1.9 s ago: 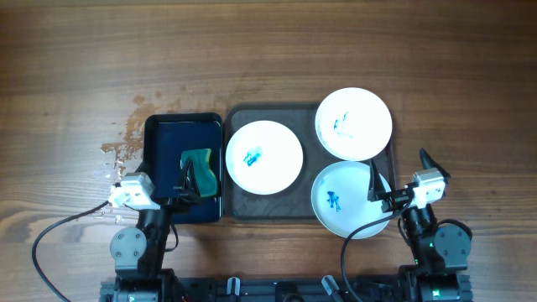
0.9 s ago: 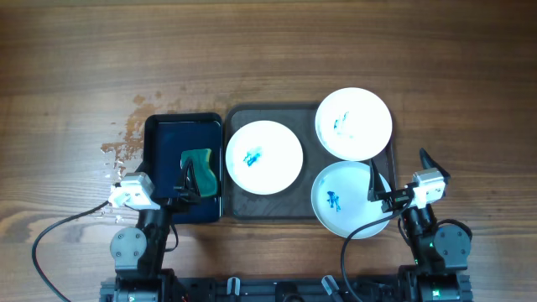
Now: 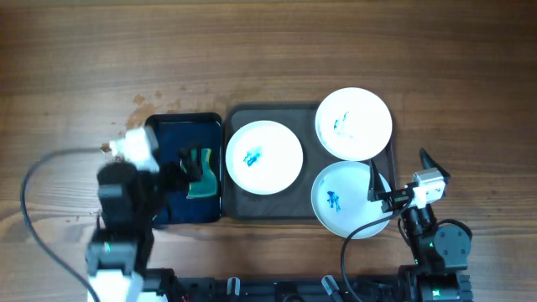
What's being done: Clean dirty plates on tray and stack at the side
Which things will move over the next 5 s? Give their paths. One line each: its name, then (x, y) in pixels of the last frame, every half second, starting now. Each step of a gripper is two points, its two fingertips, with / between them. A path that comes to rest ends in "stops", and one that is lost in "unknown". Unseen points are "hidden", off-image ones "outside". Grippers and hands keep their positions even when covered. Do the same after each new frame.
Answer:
robot's left gripper: (159, 150)/(197, 144) (172, 163)/(207, 147) (172, 163)/(207, 147) (173, 162)/(207, 146) (173, 159)/(207, 143) (175, 157)/(204, 146) (179, 167)/(184, 166) (201, 184)/(211, 185) (185, 165)/(203, 160) (194, 177)/(207, 173) (200, 175)/(203, 174)
robot's right gripper: (372, 161)/(418, 150) (372, 161)/(418, 150) (372, 161)/(418, 150) (363, 164)/(405, 150) (338, 121)/(368, 121) (322, 137)/(354, 136) stops

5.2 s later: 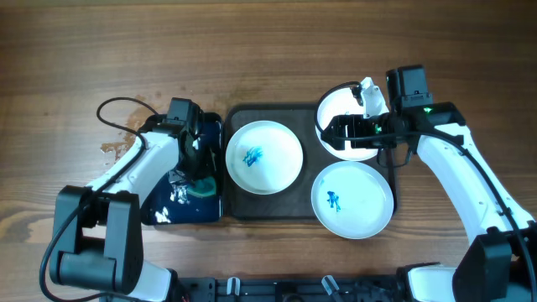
green and yellow sponge: (201, 172) (201, 168) (201, 166) (203, 164) (224, 154) (256, 148) (259, 155) (257, 155) (275, 159) (277, 161) (256, 151)
robot's left gripper: (201, 175)/(202, 174) (198, 164)/(199, 164) (198, 166)/(198, 166) (198, 166)/(199, 166) (220, 149)/(220, 149) (263, 152)/(263, 152) (248, 154)/(248, 154) (270, 157)/(270, 157) (246, 147)/(246, 147) (282, 166)/(282, 166) (244, 143)/(244, 143)
robot's right gripper: (323, 137)/(355, 136) (316, 137)/(337, 137) (291, 153)/(303, 153) (294, 153)/(296, 153) stops

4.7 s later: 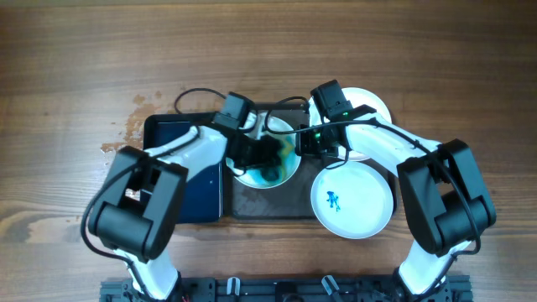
green and yellow sponge: (275, 160) (243, 144) (278, 152) (258, 147) (201, 156) (156, 161) (134, 162) (122, 166) (111, 170) stops
white plate: (263, 152) (263, 150) (263, 150) (263, 151) (264, 144) (254, 130) (220, 132) (189, 126) (168, 117) stops
robot's left gripper: (277, 161)/(277, 161) (242, 146)/(242, 146) (281, 152)/(282, 152) (261, 148)/(262, 148) (217, 152)/(217, 152) (132, 159)/(132, 158) (129, 159)/(129, 159) (119, 162)/(119, 162) (99, 170)/(100, 170) stops
robot's right gripper: (297, 151)/(297, 151) (297, 151)/(297, 151) (297, 151)/(297, 151) (297, 151)/(297, 151) (297, 151)/(297, 151) (305, 127)/(305, 127) (253, 119)/(253, 119) (228, 99)/(229, 99) (195, 92)/(195, 92) (166, 98)/(166, 97) (167, 96)/(167, 96)

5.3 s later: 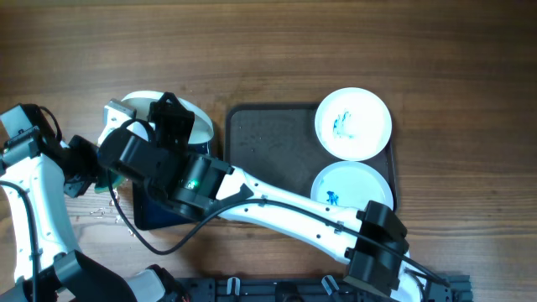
green and yellow sponge: (108, 171) (108, 171) (108, 170) (109, 170) (110, 169) (110, 169) (138, 158) (222, 145) (223, 145) (224, 141) (224, 140)
white plate: (167, 118) (172, 128) (188, 131) (204, 130) (221, 97) (193, 137) (306, 60) (479, 88) (461, 102) stops
robot's left gripper: (100, 169)/(100, 169) (100, 169)/(101, 169) (100, 168)/(101, 167) (101, 168)/(101, 168) (101, 167)/(102, 166) (103, 166)/(103, 166) (135, 152)/(135, 152) (221, 141)/(221, 141) (222, 141)/(222, 141) (223, 137)/(223, 137) (223, 136)/(224, 135)
robot's right gripper: (168, 95)/(168, 95) (179, 105)/(180, 105) (204, 102)/(204, 101) (217, 113)/(217, 113) (225, 68)/(226, 68) (196, 112)/(196, 112) (365, 42)/(365, 42) (503, 118)/(503, 118) (498, 102)/(514, 122) (387, 103)/(420, 121) (372, 114)/(394, 130)

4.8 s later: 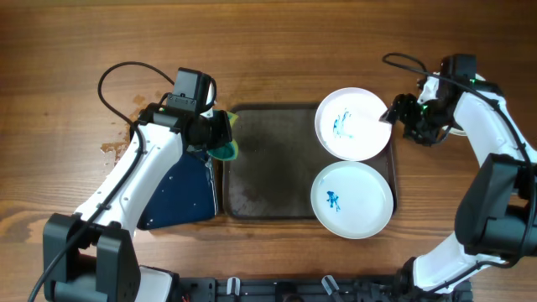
green and yellow sponge: (224, 139) (224, 140) (226, 140) (235, 141) (252, 144) (269, 148) (264, 148) (264, 138) (281, 157) (269, 150) (254, 146)
pinkish white plate: (353, 124) (353, 124) (339, 123) (294, 122) (286, 134) (277, 146) (274, 147) stops
robot's left gripper: (223, 136)/(223, 136) (223, 137)/(223, 137) (223, 137)/(223, 137) (239, 139)/(240, 139) (275, 137)/(275, 137) (269, 150)/(269, 150) (268, 150)/(268, 150) (265, 139)/(265, 139) (279, 164)/(279, 163) (269, 135)/(269, 135) (251, 153)/(251, 153)
robot's right gripper: (381, 119)/(402, 134) (372, 119)/(396, 140) (374, 130)/(378, 133) (323, 126)/(323, 126) (316, 137)/(316, 137) (310, 149)/(310, 149) (308, 150)/(308, 150) stops

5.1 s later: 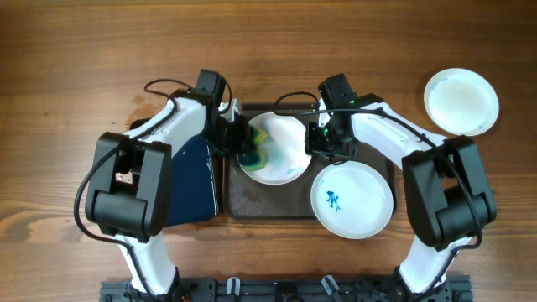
green and yellow sponge: (253, 148) (211, 123) (167, 122) (123, 127) (113, 129) (76, 146) (73, 146) (104, 132) (181, 112) stops
pinkish white plate: (274, 148) (274, 148) (239, 141) (197, 131) (164, 116) (161, 121) (180, 123) (256, 130) (422, 69) (450, 92) (461, 101)
robot's left gripper: (253, 150)/(253, 150) (227, 118)/(228, 118) (119, 122)/(119, 122) (112, 125)/(112, 125) (113, 127)/(113, 126) (65, 146)/(65, 146) (67, 145)/(67, 145) (97, 126)/(98, 126) (187, 106)/(187, 106) (188, 109)/(188, 109) (184, 108)/(184, 108)
robot's right gripper: (309, 154)/(309, 154) (309, 152)/(309, 152) (304, 120)/(304, 120) (240, 98)/(240, 97) (179, 87)/(180, 86) (167, 102)/(167, 102) (189, 94)/(189, 94) (256, 94)/(256, 94) (497, 92)/(498, 93) (486, 115)/(495, 127) (384, 113)/(388, 115)

